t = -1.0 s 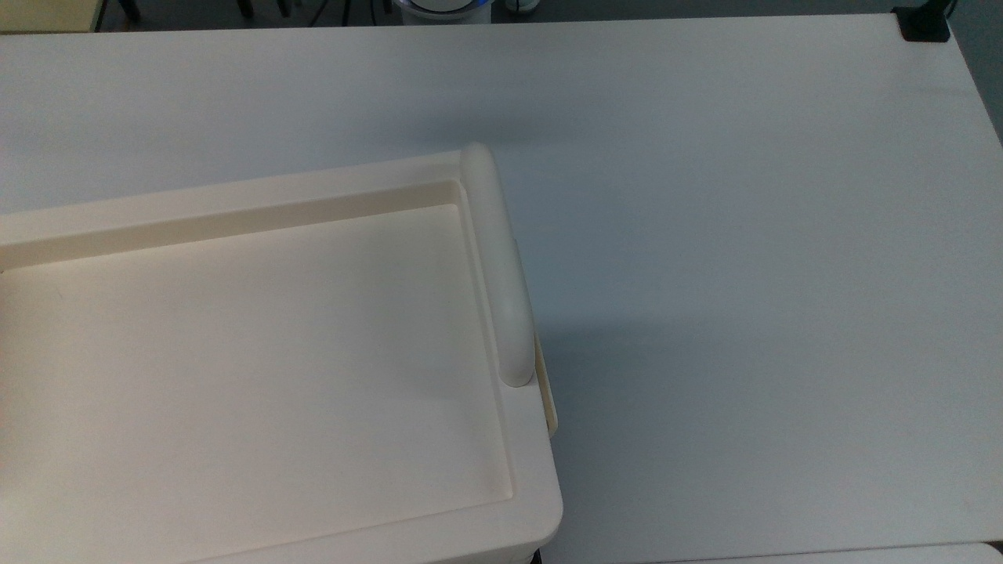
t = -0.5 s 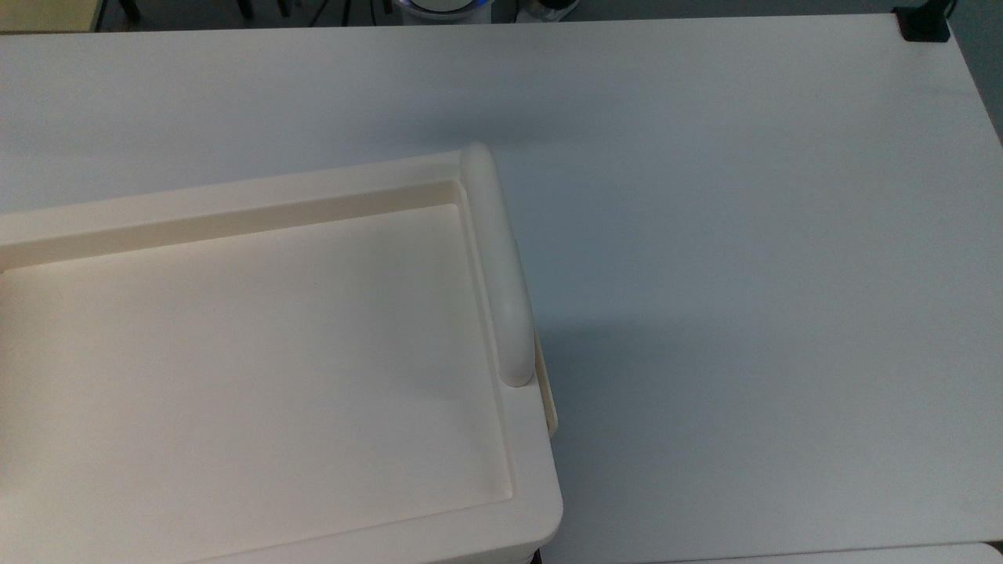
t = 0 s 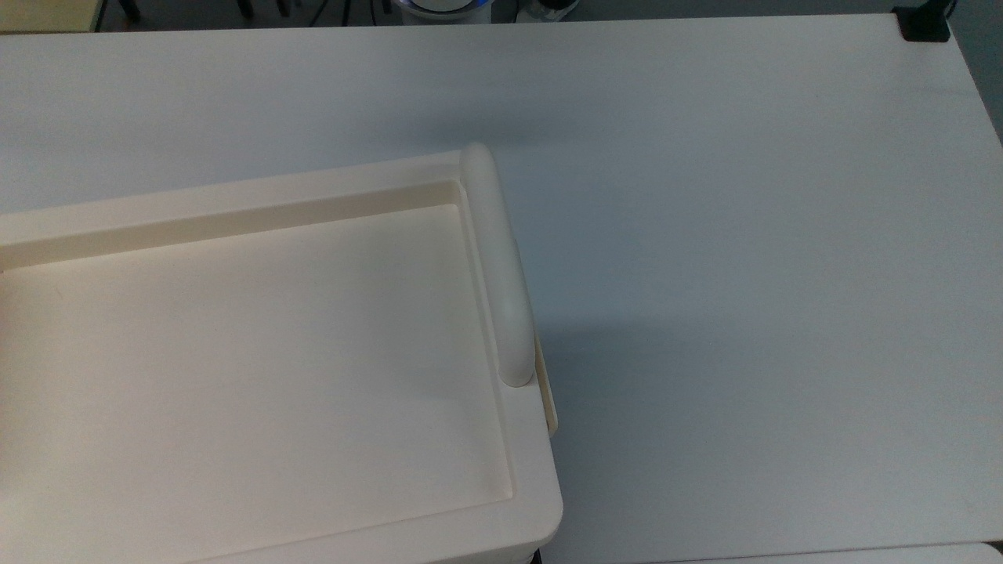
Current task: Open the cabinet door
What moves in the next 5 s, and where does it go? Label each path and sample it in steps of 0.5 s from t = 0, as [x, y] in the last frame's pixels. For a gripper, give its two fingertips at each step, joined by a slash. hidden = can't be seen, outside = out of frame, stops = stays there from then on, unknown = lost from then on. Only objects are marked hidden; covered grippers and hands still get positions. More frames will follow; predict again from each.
cream cabinet door: hidden hidden hidden hidden hidden hidden hidden hidden [257, 201] [218, 167] [182, 152]
gripper: [268, 33]/[364, 26] [265, 38]/[362, 29] [296, 74]/[393, 60] [344, 153]/[421, 139] [368, 208]/[426, 198] [379, 237]/[437, 228] [411, 235]/[429, 232] [404, 217]/[422, 214] [355, 140]/[372, 137] [231, 65]/[292, 59] [96, 22]/[178, 20]

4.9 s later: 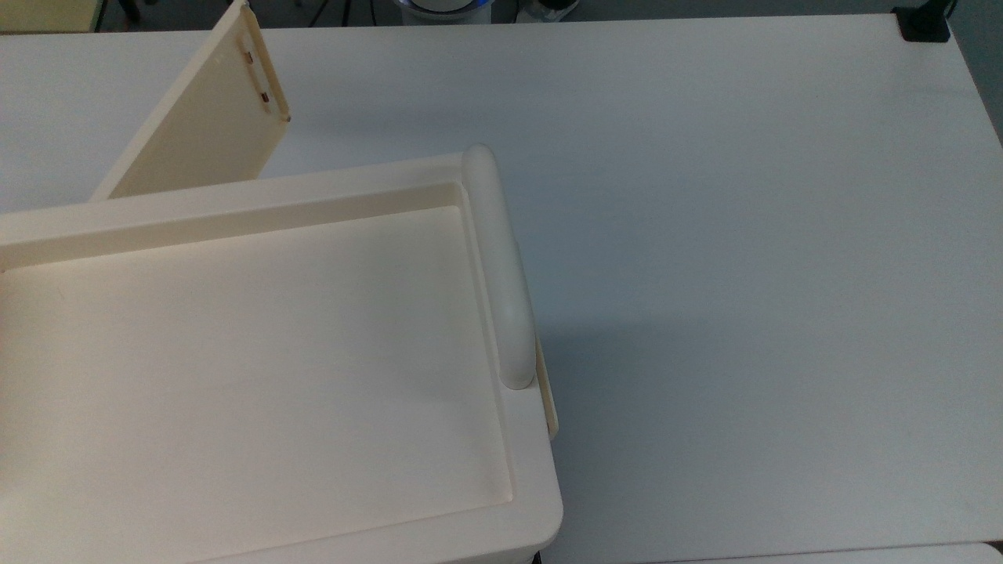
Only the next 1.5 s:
cream cabinet door: [188, 154] [164, 149] [150, 147] [146, 147]
gripper: [127, 28]/[208, 24] [63, 4]/[160, 3] outside outside

